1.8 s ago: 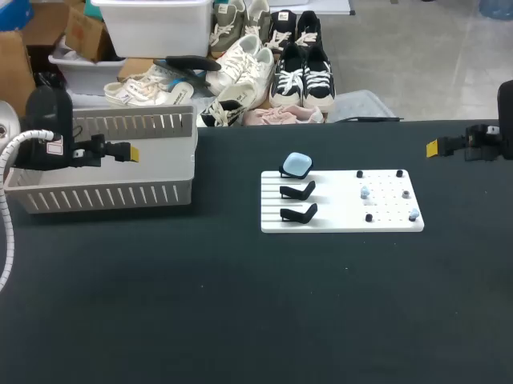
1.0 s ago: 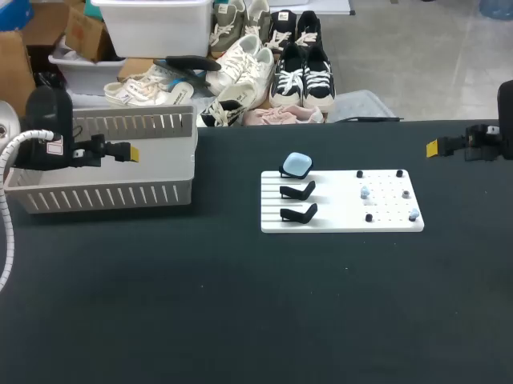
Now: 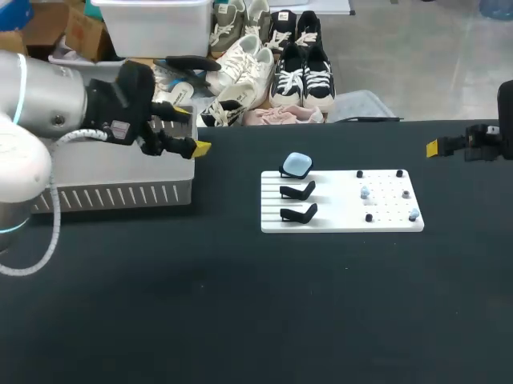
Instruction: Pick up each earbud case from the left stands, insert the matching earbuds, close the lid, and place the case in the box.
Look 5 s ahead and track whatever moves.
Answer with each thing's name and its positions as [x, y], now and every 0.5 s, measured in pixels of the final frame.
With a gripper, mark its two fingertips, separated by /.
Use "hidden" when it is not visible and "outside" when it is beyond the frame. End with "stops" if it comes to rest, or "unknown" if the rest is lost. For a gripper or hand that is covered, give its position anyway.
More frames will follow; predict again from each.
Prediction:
robot's left gripper: [188, 119]/[206, 148] [216, 114]/[224, 149] [218, 113]/[225, 147] [233, 117]/[240, 151] [254, 118]/[257, 150] [272, 135]/[274, 165] [278, 142]/[281, 171] [281, 146]/[286, 175] [283, 149]/[289, 177] [286, 151]/[291, 179] [288, 152]/[293, 180]

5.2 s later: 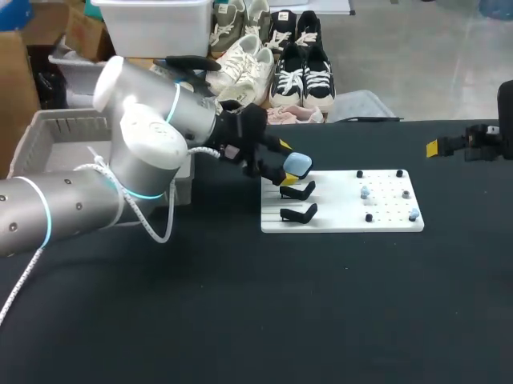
light blue earbud case: [297, 164] [298, 164] [298, 163] [299, 158] [301, 146] [311, 136] [326, 132] [338, 137] [342, 137] [343, 135] [345, 142]
robot's left gripper: [289, 152]/[294, 180] [291, 155]/[295, 176] [292, 161]/[294, 172] [293, 162]/[294, 170] [295, 147]/[297, 155] [305, 132]/[306, 142] [320, 132]/[321, 141] [333, 137]/[333, 146] [336, 139]/[337, 148] [338, 143]/[338, 152] [339, 134]/[339, 145]
robot's right gripper: [430, 152]/[465, 155] [430, 152]/[465, 155] [430, 152]/[465, 155] [430, 152]/[465, 155] [430, 152]/[465, 155] [411, 153]/[445, 152] [367, 152]/[398, 147] [353, 149]/[381, 144] [349, 143]/[377, 138] [350, 132]/[377, 127] [368, 127]/[398, 119]

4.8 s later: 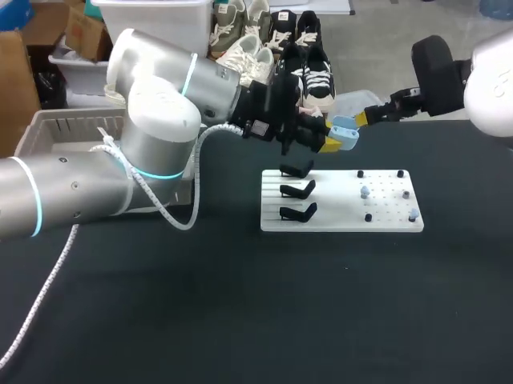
light blue earbud case: [343, 134] [348, 154] [330, 170] [318, 180] [317, 177] stops
robot's left gripper: [338, 136]/[338, 145] [343, 156]/[344, 167] [331, 184]/[333, 196] [312, 184]/[314, 195] [314, 180]/[316, 190] stops
robot's right gripper: [358, 121]/[386, 115] [380, 141]/[412, 131] [393, 169]/[426, 160] [393, 179]/[427, 170] [393, 183]/[427, 174] [398, 196]/[431, 184] [392, 209]/[428, 189] [396, 220]/[431, 200] [407, 220]/[430, 208] [407, 221]/[429, 209] [407, 220]/[426, 211]

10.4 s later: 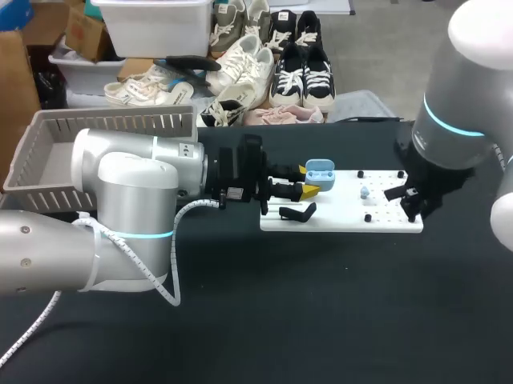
light blue earbud: hidden [406, 197] [391, 180] [367, 168] [342, 164] [330, 165] [327, 167] stops
robot's right gripper: [413, 215]/[420, 212] [403, 198]/[412, 199] [385, 182]/[393, 186] [363, 169]/[372, 172] [341, 164]/[349, 166] [328, 166]/[336, 167] [326, 169]/[334, 170] stops

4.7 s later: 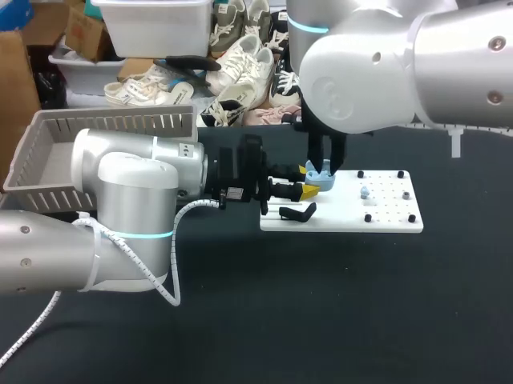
robot's right gripper: [324, 171]/[332, 172] [324, 172]/[332, 173] [324, 173]/[332, 174] [325, 173]/[333, 174] [326, 172]/[334, 174] [325, 174]/[333, 176] [324, 176]/[332, 177] [321, 176]/[334, 178] [333, 174]/[347, 177] [354, 170]/[370, 174] [362, 169]/[378, 175]

